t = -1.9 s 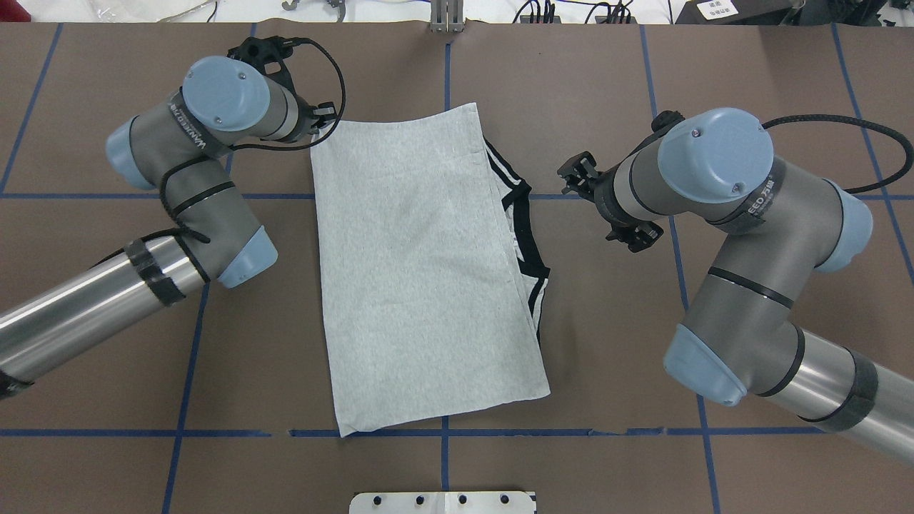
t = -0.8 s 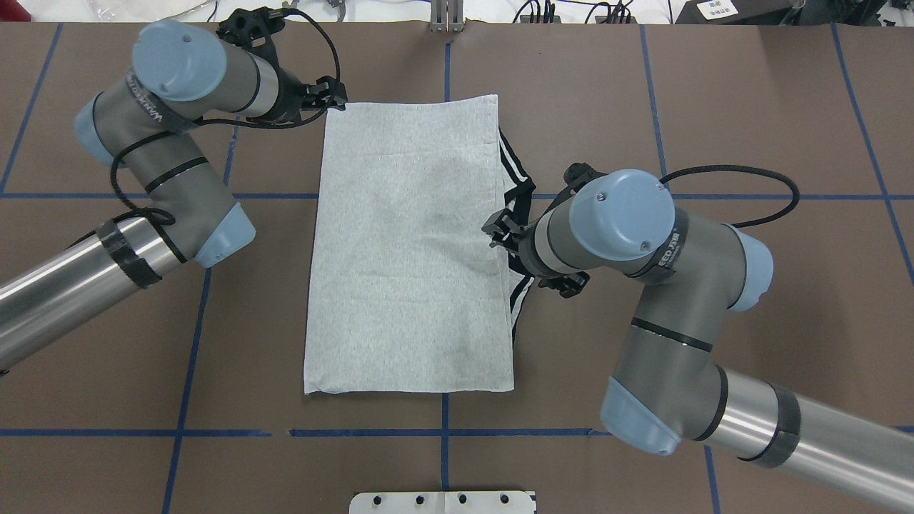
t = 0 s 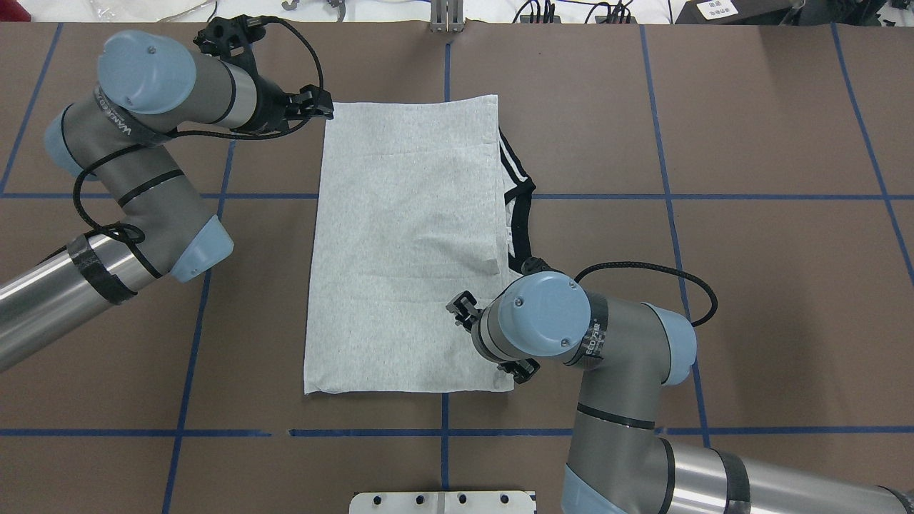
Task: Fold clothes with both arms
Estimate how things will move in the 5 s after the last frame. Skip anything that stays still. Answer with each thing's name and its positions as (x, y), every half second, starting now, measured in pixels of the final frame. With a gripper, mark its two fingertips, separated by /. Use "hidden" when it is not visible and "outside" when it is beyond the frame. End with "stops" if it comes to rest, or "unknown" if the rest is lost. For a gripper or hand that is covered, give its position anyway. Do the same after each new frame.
grey shirt with black stripes: (416, 248) (416, 248) (416, 248) (416, 248) (416, 250) (417, 251) (417, 251) (417, 251) (417, 251) (424, 266) (446, 307)
robot's left gripper: (289, 126)/(330, 114) (287, 127)/(327, 116) (287, 127)/(327, 116) (287, 127)/(327, 115) (292, 139)/(332, 124) (324, 275)/(360, 251) (327, 384)/(364, 354) (305, 408)/(340, 379) (318, 401)/(332, 388) (333, 399)/(335, 397) (342, 421)/(343, 420)
robot's right gripper: (463, 322)/(501, 362) (464, 338)/(502, 377) (467, 344)/(503, 381) (478, 357)/(490, 370) (480, 356)/(483, 359) (484, 355)/(488, 359) (484, 355)/(487, 358) (483, 354)/(486, 358) (484, 354)/(487, 357) (496, 361)/(499, 365) (525, 401)/(528, 406)

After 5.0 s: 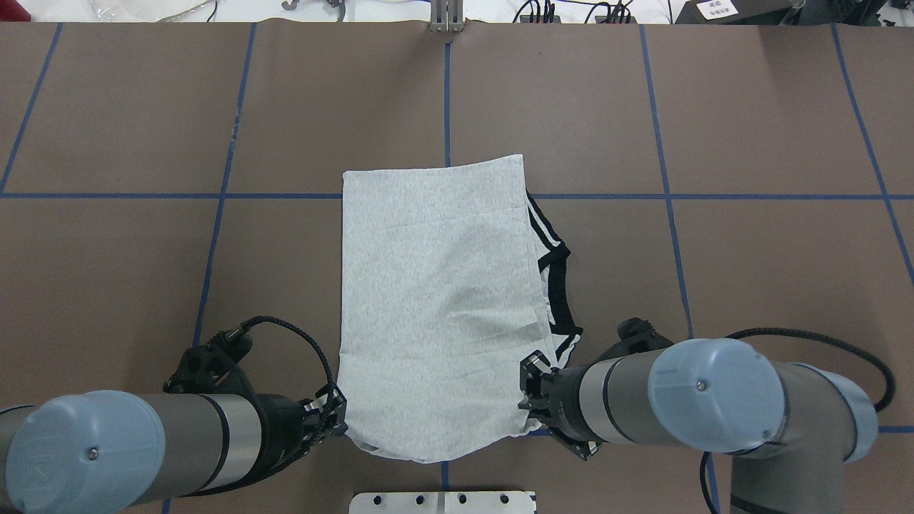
grey shirt with black stripes: (446, 308) (446, 262) (446, 252) (447, 245) stops
robot's left gripper: (341, 422)/(343, 421) (359, 294)/(361, 293) (346, 204)/(347, 203) (324, 151)/(333, 145) (290, 121)/(316, 111) (212, 109)/(242, 114) (40, 83)/(72, 100) outside outside stops
robot's right gripper: (524, 403)/(527, 408) (519, 287)/(521, 292) (501, 225)/(503, 229) (502, 149)/(520, 170) (566, 79)/(607, 109) (671, 76)/(719, 91) (822, 82)/(877, 80) outside outside outside outside

